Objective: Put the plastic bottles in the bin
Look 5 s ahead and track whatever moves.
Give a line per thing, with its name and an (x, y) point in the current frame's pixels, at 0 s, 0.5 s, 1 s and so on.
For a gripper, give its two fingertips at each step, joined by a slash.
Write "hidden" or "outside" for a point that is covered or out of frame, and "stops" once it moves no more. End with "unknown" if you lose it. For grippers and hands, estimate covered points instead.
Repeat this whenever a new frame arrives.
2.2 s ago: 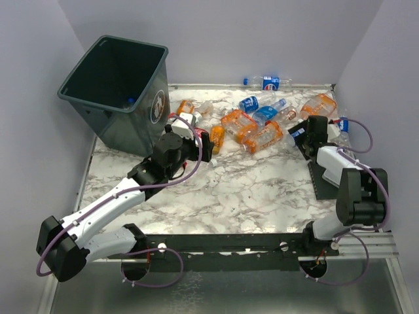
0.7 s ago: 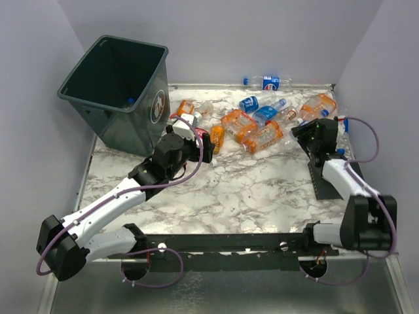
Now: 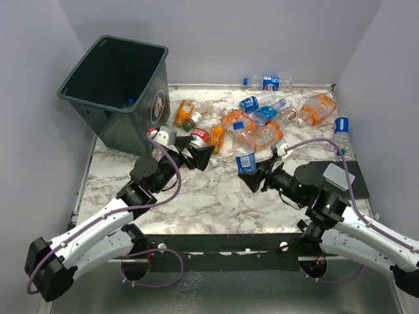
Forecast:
clear bottle with blue label and blue cap: (244, 153) (244, 152) (244, 151) (244, 151) (237, 145) (212, 126) (183, 96) (160, 72) (132, 72) (121, 77) hidden
robot's left gripper: (194, 137)/(214, 146) (214, 115)/(231, 125) (235, 120)/(247, 126) (241, 122)/(245, 125) (238, 123)/(243, 126) (203, 96)/(211, 99) (160, 73)/(171, 74) (143, 38)/(154, 37) (103, 39)/(113, 35) (105, 66)/(113, 62) (105, 76)/(122, 66)
robot's right gripper: (240, 172)/(249, 164) (237, 168)/(246, 160) (237, 166)/(247, 158) (237, 166)/(247, 157) (230, 169)/(250, 153) (217, 174)/(231, 156) (228, 163)/(248, 153) (228, 174)/(248, 167) (234, 173)/(254, 167) (242, 173)/(263, 169) (245, 172)/(266, 169)

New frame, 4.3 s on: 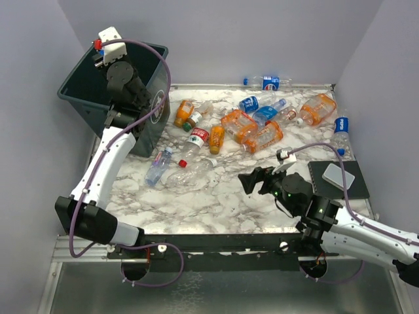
slim orange-labelled plastic bottle: (263, 138) (263, 138) (263, 138) (263, 138) (263, 138) (265, 140) (267, 144) (269, 148) (270, 153) stops
robot's left gripper: (100, 57)/(109, 53) (109, 73)/(116, 68) (110, 69)/(137, 56) (190, 102)/(216, 108) (190, 143)/(212, 151) (192, 139)/(214, 147) (192, 140)/(214, 147) (192, 140)/(214, 147) (193, 142)/(215, 148) (195, 143)/(217, 151) (196, 144)/(218, 152)
robot's right gripper: (239, 174)/(260, 169) (244, 172)/(265, 169) (243, 170)/(265, 167) (263, 149)/(282, 156) (264, 139)/(279, 152) (258, 128)/(272, 141) (262, 137)/(275, 147) (267, 152)/(276, 157) (259, 162)/(278, 168) (265, 155)/(282, 165) (264, 157)/(274, 161)

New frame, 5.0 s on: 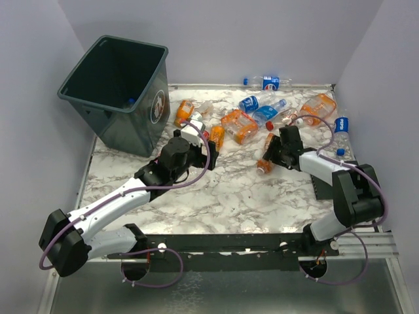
slim orange-labelled plastic bottle: (269, 154) (262, 163) (255, 173) (248, 183) (243, 184) (253, 182) (261, 175) (259, 169) (257, 158) stops
robot's left gripper: (196, 144)/(218, 152) (187, 140)/(211, 145) (179, 139)/(203, 142) (180, 140)/(204, 144) (180, 140)/(205, 144) (182, 141)/(206, 145) (183, 142)/(207, 147) (186, 143)/(210, 149) stops
robot's right gripper: (264, 157)/(274, 161) (232, 178)/(242, 171) (233, 191)/(248, 181) (222, 184)/(243, 178) (211, 187)/(227, 191) (236, 192)/(255, 201) (251, 170)/(266, 185) (255, 164)/(266, 182) (249, 157)/(259, 168) (255, 165)/(269, 172) (258, 165)/(268, 184)

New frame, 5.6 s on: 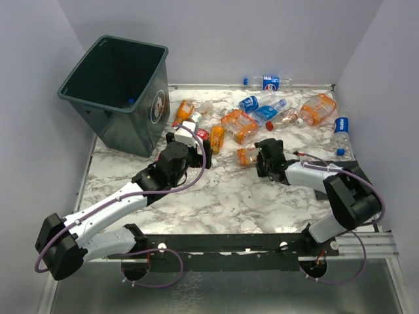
slim orange-labelled plastic bottle: (259, 156) (260, 149) (261, 146) (240, 159) (237, 163) (236, 164) (234, 161) (222, 129) (169, 68) (133, 59) (126, 65)
robot's left gripper: (188, 144)/(212, 150) (188, 144)/(212, 150) (186, 143)/(210, 148) (196, 127)/(218, 137) (233, 126)/(249, 140) (237, 138)/(245, 144) (236, 139)/(241, 142) (217, 103)/(224, 105) (140, 23)/(151, 21) (118, 35)/(126, 32) (110, 58)/(117, 55)
robot's right gripper: (257, 145)/(258, 164) (253, 148)/(254, 157) (258, 142)/(263, 144) (238, 167)/(244, 162) (236, 171)/(241, 166) (236, 171)/(241, 166) (230, 178)/(245, 161) (239, 165)/(252, 146) (241, 162)/(257, 156) (241, 174)/(256, 175) (241, 174)/(255, 176)

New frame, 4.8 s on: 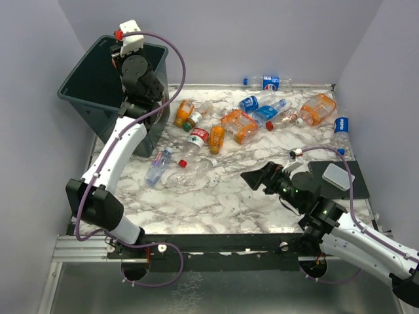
clear unlabelled bottle with white cap: (191, 173) (191, 173) (191, 173) (191, 173) (191, 173) (191, 173) (191, 173) (203, 178) (216, 184) stops
robot's left gripper: (113, 50)/(120, 47) (106, 64)/(130, 54) (161, 53)/(194, 51) (188, 130)/(212, 139) (166, 143)/(192, 148) (157, 146)/(183, 147) (156, 146)/(182, 147) (156, 146)/(182, 148) (159, 147)/(185, 149) stops
robot's right gripper: (242, 173)/(257, 175) (240, 174)/(256, 175) (247, 162)/(267, 162) (237, 171)/(256, 170) (210, 170)/(223, 177) (196, 164)/(207, 177) (197, 166)/(203, 176) (214, 171)/(219, 177) (224, 180)/(243, 182) (215, 181)/(234, 173) (215, 195)/(231, 186)

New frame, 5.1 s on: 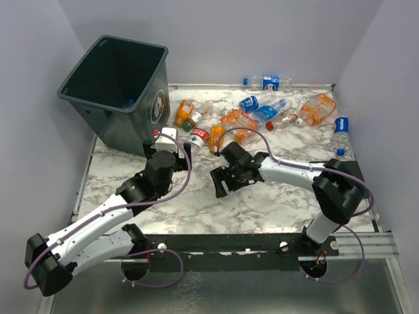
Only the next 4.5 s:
clear unlabelled bottle with white cap: (216, 183) (219, 176) (235, 152) (241, 148) (241, 146) (222, 130) (159, 75) (135, 68) (131, 77) hidden
robot's left gripper: (162, 148)/(187, 151) (162, 148)/(187, 150) (205, 123)/(225, 128) (239, 118)/(253, 125) (245, 122)/(252, 127) (222, 95)/(233, 99) (142, 38)/(159, 35) (108, 41)/(122, 34) (107, 65)/(118, 58) (107, 69)/(127, 59)
robot's right gripper: (217, 197)/(231, 189) (223, 193)/(232, 188) (232, 177)/(238, 171) (233, 172)/(237, 166) (230, 174)/(240, 162) (231, 176)/(242, 160) (243, 162)/(260, 153) (240, 172)/(257, 168) (241, 172)/(259, 169) (245, 170)/(264, 166)

